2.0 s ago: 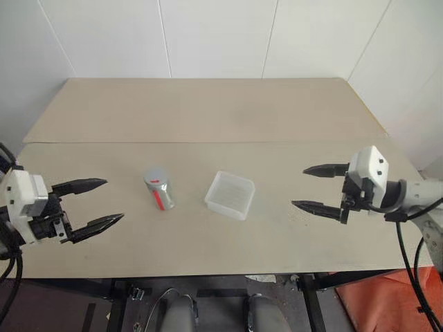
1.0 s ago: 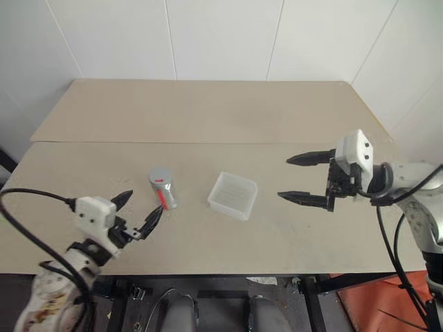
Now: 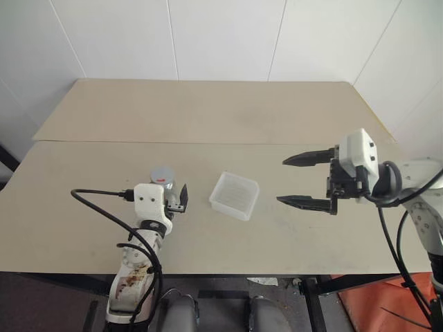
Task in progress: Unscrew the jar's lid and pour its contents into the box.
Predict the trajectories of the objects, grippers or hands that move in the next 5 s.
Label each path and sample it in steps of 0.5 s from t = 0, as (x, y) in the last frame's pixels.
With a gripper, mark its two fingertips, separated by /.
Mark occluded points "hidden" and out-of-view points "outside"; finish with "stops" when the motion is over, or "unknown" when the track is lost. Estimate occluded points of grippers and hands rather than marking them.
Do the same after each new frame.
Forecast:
silver jar with red stripe: (165, 191) (166, 191) (168, 190) (182, 181) (196, 172) (208, 166) (211, 164) (211, 163) (215, 185) (203, 181) (199, 168)
gray lid with red mark: (163, 176) (164, 176) (166, 176) (180, 164) (194, 152) (206, 145) (210, 143) (210, 142) (214, 165) (200, 160) (196, 148)
left gripper: (155, 181)/(186, 183) (155, 178)/(183, 179) (158, 176)/(179, 176) (180, 166)/(195, 173) (202, 155)/(211, 171) (219, 150)/(224, 170) (223, 149)/(227, 169) (224, 148)/(228, 167) (229, 174)/(228, 196) (217, 169)/(216, 190) (212, 153)/(214, 172)
right gripper: (282, 163)/(276, 198) (284, 161)/(278, 197) (287, 160)/(280, 196) (258, 144)/(248, 178) (230, 127)/(216, 160) (208, 120)/(192, 150) (203, 126)/(189, 151) (199, 129)/(188, 151) (193, 152)/(202, 182) (207, 140)/(212, 175) (210, 127)/(199, 161)

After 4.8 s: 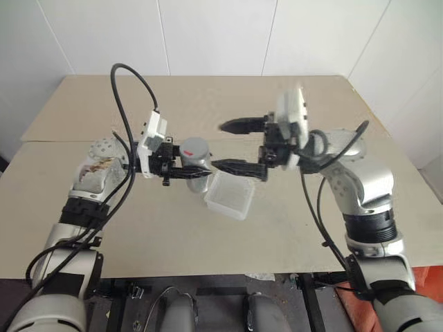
silver jar with red stripe: (197, 168) (201, 168) (193, 169) (192, 170) (198, 169) (197, 170) (190, 173) (191, 173) (195, 171) (197, 170) (191, 170)
gray lid with red mark: (195, 149) (199, 148) (191, 150) (189, 151) (195, 150) (194, 151) (187, 155) (188, 154) (191, 153) (194, 152) (188, 151)
right gripper: (219, 127)/(211, 163) (196, 127)/(182, 158) (218, 122)/(203, 149) (221, 123)/(208, 154) (200, 128)/(187, 160) (199, 130)/(185, 159) (222, 132)/(209, 160) (218, 131)/(206, 162) (202, 131)/(190, 162) (192, 131)/(180, 163) (208, 130)/(196, 160)

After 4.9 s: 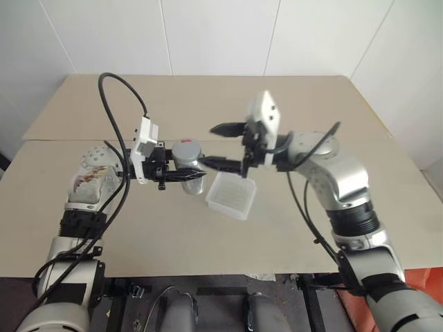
silver jar with red stripe: (190, 169) (194, 172) (198, 174) (199, 174) (196, 173) stops
gray lid with red mark: (187, 151) (191, 153) (195, 155) (195, 155) (193, 154) stops
left gripper: (203, 155)/(207, 173) (207, 158)/(211, 176) (211, 160)/(214, 179) (211, 160)/(215, 180) (209, 160)/(213, 179) (207, 159)/(209, 178) (206, 159)/(209, 179) (208, 160)/(211, 179) stops
right gripper: (209, 130)/(197, 160) (203, 128)/(191, 161) (192, 128)/(179, 162) (182, 131)/(170, 163) (191, 134)/(179, 165) (206, 136)/(194, 167) (210, 134)/(199, 166) (203, 140)/(193, 175) (188, 136)/(178, 170) (186, 139)/(177, 167) (183, 143)/(176, 163)

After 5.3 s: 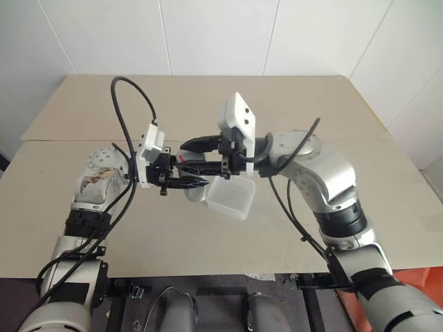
silver jar with red stripe: (194, 176) (194, 176) (193, 175) (193, 175) (193, 175) (192, 174) (191, 176) (186, 172) (184, 156) (222, 122) (239, 145)
gray lid with red mark: (191, 156) (191, 156) (190, 156) (190, 156) (190, 156) (190, 156) (212, 136) (271, 170) (286, 190) (291, 192) (291, 192)
left gripper: (207, 163)/(210, 183) (208, 163)/(210, 182) (207, 162)/(210, 181) (207, 162)/(210, 181) (207, 162)/(210, 181) (206, 161)/(209, 180) (205, 163)/(207, 183) (199, 158)/(202, 177) (191, 142)/(202, 161) (233, 127)/(242, 122) (250, 154)/(258, 151)
right gripper: (180, 147)/(175, 165) (177, 144)/(169, 169) (181, 134)/(170, 167) (187, 133)/(174, 165) (186, 138)/(174, 169) (184, 142)/(176, 165) (208, 124)/(197, 145) (272, 161)/(257, 173) (294, 170)/(274, 186) (273, 182)/(261, 205) (270, 176)/(258, 199)

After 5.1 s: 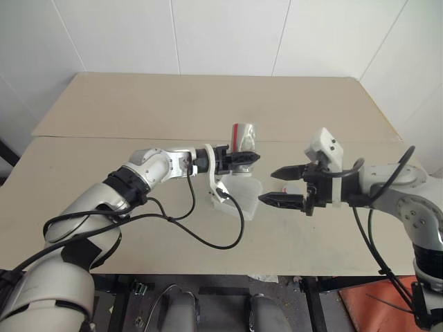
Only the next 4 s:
silver jar with red stripe: (243, 149) (209, 148) (196, 148) (226, 151) (232, 152) (210, 147) (191, 146) (188, 158) (183, 166)
small brown nut: hidden hidden hidden (241, 187) (237, 198) (235, 200) (235, 200) (233, 200) (231, 200)
left gripper: (253, 160)/(261, 156) (210, 147)/(224, 147) (193, 142)/(211, 144) (232, 155)/(243, 153) (240, 155)/(250, 153) (211, 142)/(227, 144) (183, 141)/(203, 148) (174, 163)/(194, 177) (154, 183)/(173, 205)
right gripper: (270, 175)/(258, 197) (268, 174)/(255, 197) (267, 172)/(253, 195) (268, 168)/(253, 192) (270, 164)/(255, 187) (269, 164)/(255, 188) (269, 166)/(255, 190) (269, 169)/(255, 193) (272, 173)/(258, 197)

